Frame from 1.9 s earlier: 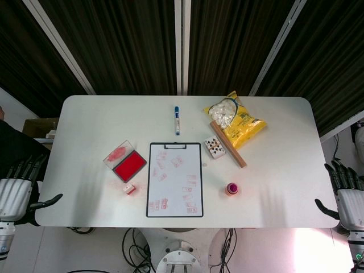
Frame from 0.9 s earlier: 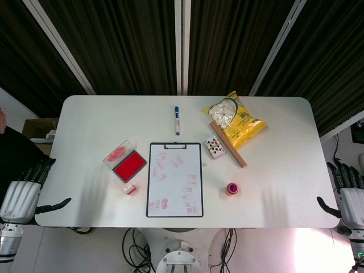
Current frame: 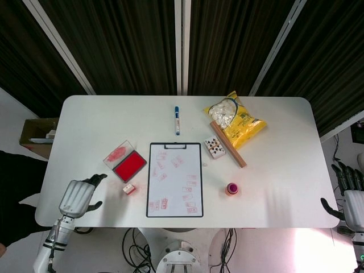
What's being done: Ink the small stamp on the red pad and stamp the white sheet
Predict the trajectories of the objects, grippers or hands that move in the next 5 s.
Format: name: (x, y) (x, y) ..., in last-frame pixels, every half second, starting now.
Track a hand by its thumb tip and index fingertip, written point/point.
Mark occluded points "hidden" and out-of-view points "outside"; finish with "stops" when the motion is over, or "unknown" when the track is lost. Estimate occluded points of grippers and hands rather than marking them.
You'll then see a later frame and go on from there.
left robot hand: (102, 202)/(107, 176) (119, 198)/(124, 173) (126, 196)/(131, 171) (128, 196)/(132, 170) (129, 194)/(132, 169) (128, 191)/(130, 167) (126, 189)/(129, 166) (126, 188)/(129, 167) (128, 188)/(132, 173) (128, 188)/(131, 177) (127, 188)/(129, 180)

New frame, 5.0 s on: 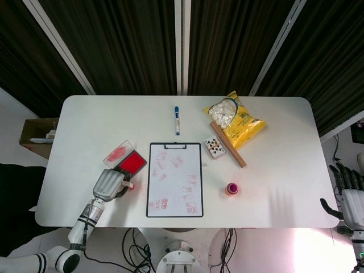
small white stamp: (127, 185) (127, 185) (127, 182) (130, 171) (131, 164) (131, 165) (131, 165) (132, 165) (139, 167) (153, 176) (161, 183)
left robot hand: (127, 188)/(129, 180) (127, 188)/(127, 181) (127, 185)/(126, 178) (130, 174)/(129, 167) (131, 168)/(131, 161) (131, 169)/(131, 161) (131, 168)/(130, 161) (132, 169)/(131, 161) (139, 171)/(138, 163) (153, 179)/(152, 172) (162, 186)/(161, 179)
right robot hand: (321, 198)/(330, 165) (321, 199)/(330, 166) (321, 198)/(330, 165) (321, 198)/(330, 165) (321, 197)/(329, 165) (321, 197)/(328, 164) (320, 196)/(326, 164) (318, 196)/(324, 164) (317, 196)/(321, 165) (318, 197)/(323, 165) (319, 197)/(325, 165)

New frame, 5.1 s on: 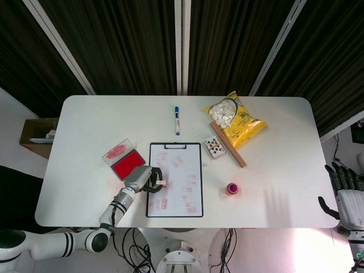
small white stamp: (161, 183) (160, 183) (160, 184) (159, 184) (155, 182) (135, 180) (119, 185) (118, 186) (119, 186) (125, 186) (125, 186)
left robot hand: (162, 186)/(161, 179) (161, 186)/(160, 179) (160, 187)/(159, 180) (159, 188)/(158, 181) (156, 184)/(154, 178) (136, 183)/(134, 176) (119, 189)/(118, 182) (118, 190)/(117, 183) (118, 189)/(117, 182) (111, 186)/(112, 179) (91, 177)/(91, 166)

